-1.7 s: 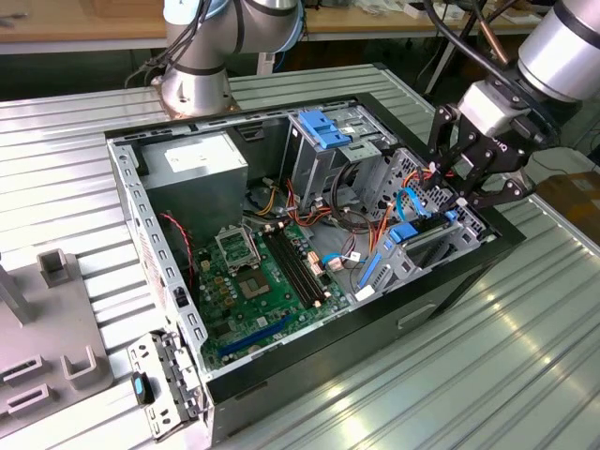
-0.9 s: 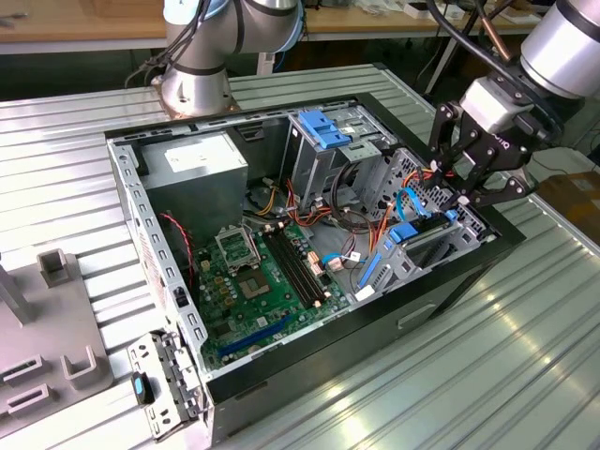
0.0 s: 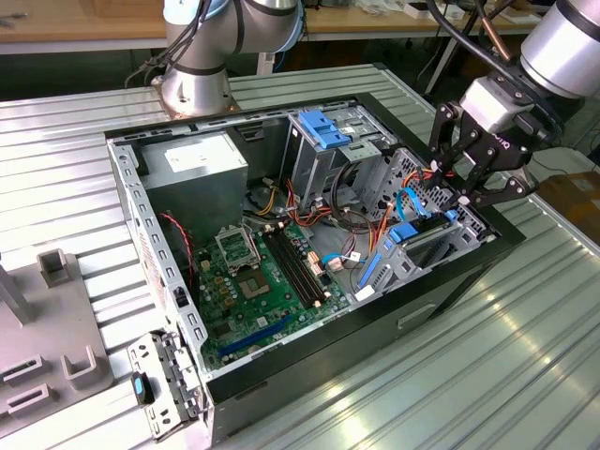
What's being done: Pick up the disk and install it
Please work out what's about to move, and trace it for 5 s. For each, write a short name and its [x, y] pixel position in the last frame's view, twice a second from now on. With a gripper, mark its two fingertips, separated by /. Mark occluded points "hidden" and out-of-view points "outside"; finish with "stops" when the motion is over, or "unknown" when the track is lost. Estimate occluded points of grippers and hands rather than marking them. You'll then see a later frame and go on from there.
gripper: [433, 185]/[449, 205] [433, 185]/[449, 204] [437, 184]/[454, 203] [442, 182]/[459, 200] [443, 177]/[461, 195] [446, 175]/[464, 192] [447, 175]/[466, 191] [449, 176]/[468, 190] [457, 173]/[477, 187] stops

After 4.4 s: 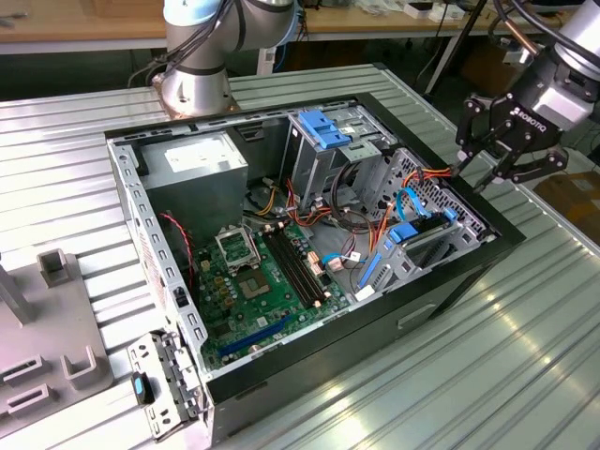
gripper: [458, 172]/[478, 185] [457, 171]/[477, 185] [456, 173]/[477, 185] [461, 172]/[482, 183] [459, 175]/[480, 182] [458, 176]/[479, 181] [461, 175]/[482, 178] [455, 172]/[475, 175] [449, 168]/[469, 171] stops

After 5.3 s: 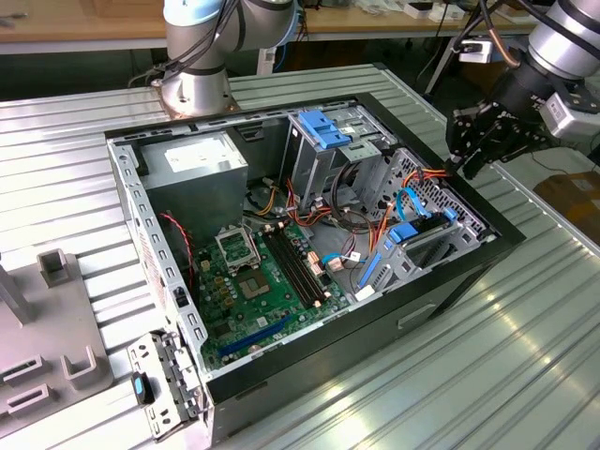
gripper: [449, 169]/[469, 172] [452, 170]/[466, 172] [454, 170]/[463, 171] [457, 170]/[461, 171] [458, 169]/[462, 169] [461, 165]/[465, 165] [457, 166]/[461, 166] [448, 168]/[453, 169] stops

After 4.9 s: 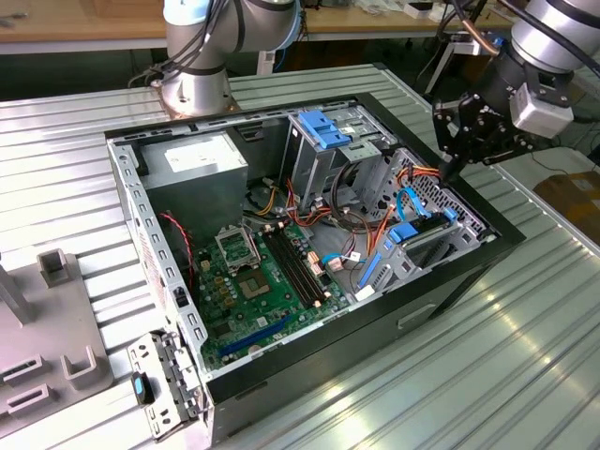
black power connector with red and orange wires: [444, 174] [443, 175] [443, 176] [443, 176] [442, 177] [441, 178] [439, 179] [438, 180] stops
gripper: [446, 171]/[451, 172] [444, 172]/[448, 173] [445, 172]/[449, 174] [447, 173]/[451, 175] [448, 174]/[453, 176] [447, 175]/[451, 178] [444, 177]/[448, 179] [439, 179]/[444, 182] stops

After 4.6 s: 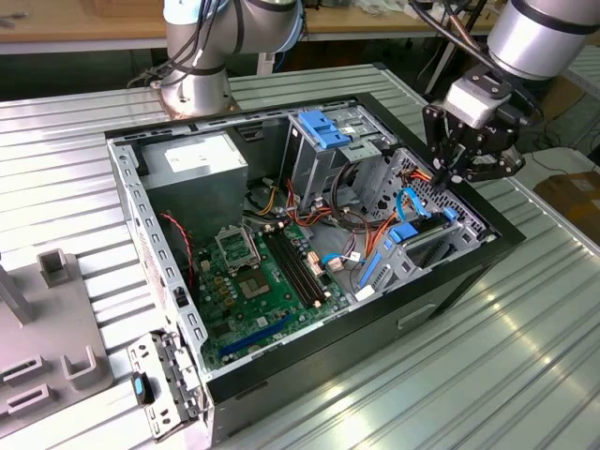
black power connector with red and orange wires: [435, 182] [435, 183] [435, 184] [435, 185] [435, 188] [435, 192] [434, 196] [434, 200] [435, 204] stops
gripper: [440, 182]/[444, 185] [437, 183]/[441, 186] [439, 184]/[442, 188] [440, 185]/[443, 189] [441, 187]/[444, 191] [442, 192]/[446, 196] [439, 196]/[443, 200] [438, 200]/[442, 204] [441, 204]/[444, 207] stops

